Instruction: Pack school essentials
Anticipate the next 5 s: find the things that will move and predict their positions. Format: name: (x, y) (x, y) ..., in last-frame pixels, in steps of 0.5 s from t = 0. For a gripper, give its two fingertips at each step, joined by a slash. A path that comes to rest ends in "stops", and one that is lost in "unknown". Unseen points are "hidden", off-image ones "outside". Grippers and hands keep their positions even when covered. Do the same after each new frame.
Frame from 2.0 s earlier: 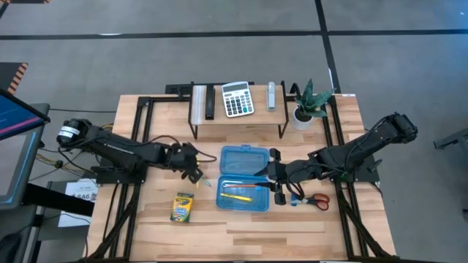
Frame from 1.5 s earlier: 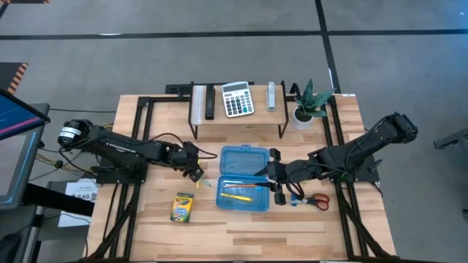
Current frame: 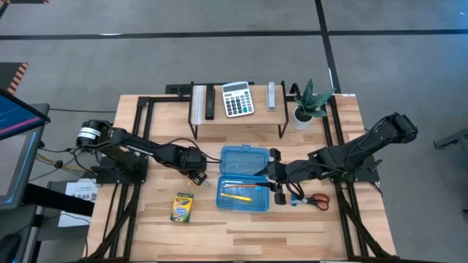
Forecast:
yellow pencil: (193, 172) (190, 170) (212, 179) (233, 188) (242, 192) stops
robot's left gripper: (192, 171)/(195, 173) (195, 169)/(195, 170) (216, 183)/(216, 183) (232, 192)/(232, 193) (236, 188)/(236, 193) (223, 180)/(223, 186) (214, 180)/(214, 183) (214, 177)/(214, 180) stops
robot's right gripper: (255, 184)/(255, 175) (255, 184)/(255, 175) (255, 184)/(255, 174) (256, 183)/(255, 174) (256, 182)/(255, 172) (253, 173)/(253, 164) (252, 171)/(253, 162) stops

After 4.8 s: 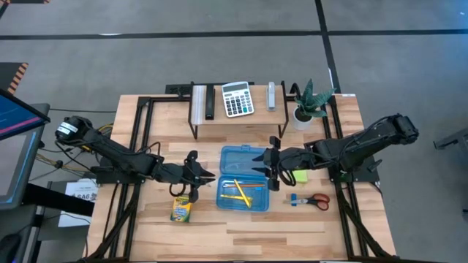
teal pen: (197, 177) (197, 177) (197, 177) (197, 177) (197, 177) (197, 177) (197, 177) hidden (185, 172) (189, 172) (221, 185)
robot's left gripper: (215, 176)/(215, 179) (215, 176)/(215, 179) (215, 175)/(215, 178) (209, 178)/(209, 181) (186, 166)/(187, 173) (181, 162)/(182, 171) (179, 168)/(180, 174) (179, 174)/(179, 174) (174, 174)/(174, 174) (183, 173)/(183, 173) (216, 184)/(216, 184)
robot's right gripper: (252, 169)/(253, 160) (252, 167)/(253, 159) (252, 167)/(253, 158) (251, 164)/(253, 156) (251, 164)/(252, 155) (251, 164)/(253, 155) (252, 165)/(253, 156) (252, 167)/(253, 158) (252, 167)/(253, 158) (252, 167)/(253, 158) (261, 164)/(262, 155)

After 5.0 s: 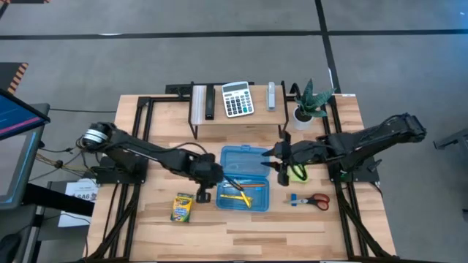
teal pen: (221, 185) (241, 193) (243, 194) stops
robot's left gripper: (216, 184)/(216, 184) (229, 193)/(229, 193) (231, 188)/(229, 193) (231, 178)/(229, 183) (215, 176)/(214, 181) (213, 178)/(212, 183) stops
robot's right gripper: (261, 164)/(262, 155) (269, 170)/(269, 161) (269, 170)/(269, 161) (272, 174)/(271, 164) (275, 182)/(275, 174) (291, 199)/(291, 192) (300, 204)/(301, 195) (302, 209)/(303, 196) (303, 208)/(303, 195) (302, 203)/(302, 198) (303, 201)/(303, 198)

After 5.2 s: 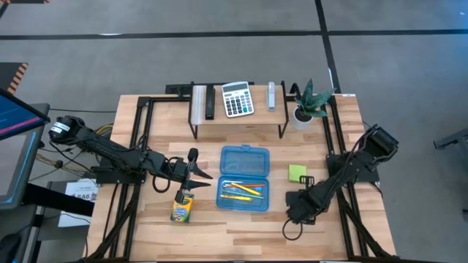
robot's right gripper: (304, 200)/(304, 197) (289, 200)/(289, 196) (247, 190)/(246, 187) (242, 195)/(241, 190) (246, 197)/(245, 187) (251, 202)/(251, 200) (253, 202)/(253, 202) (252, 199)/(252, 199) (260, 196)/(260, 195) (288, 199)/(288, 196) (292, 197)/(294, 189)

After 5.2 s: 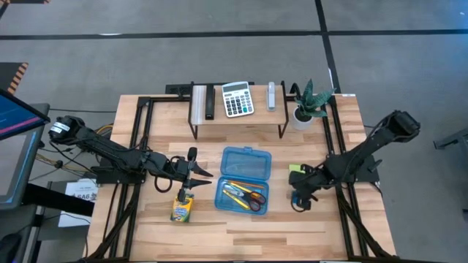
blue eraser: (294, 197) (294, 197) (294, 197) (292, 199) (280, 198) (263, 195) (248, 192) (245, 191) (242, 189) stops
robot's right gripper: (293, 197)/(294, 189) (293, 198)/(294, 191) (294, 196)/(294, 194) (293, 196)/(293, 196) (284, 196)/(284, 196) (265, 184)/(265, 184) (248, 188)/(248, 187) (246, 189)/(245, 182) (279, 181)/(280, 174) (294, 186)/(295, 174) (299, 186)/(300, 174)

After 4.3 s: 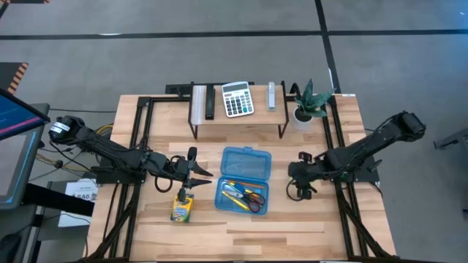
green sticky note pad: hidden hidden hidden (299, 174) (301, 174) (295, 175) (293, 176) hidden (253, 188) (249, 194) (246, 201)
robot's right gripper: (291, 184)/(292, 175) (298, 186)/(299, 174) (300, 185)/(300, 174) (302, 182)/(302, 177) (303, 181)/(303, 177) (296, 182)/(296, 181) (294, 182)/(294, 181) (297, 176)/(297, 176) (265, 184)/(265, 184) (250, 198)/(250, 198) (254, 208)/(252, 202)

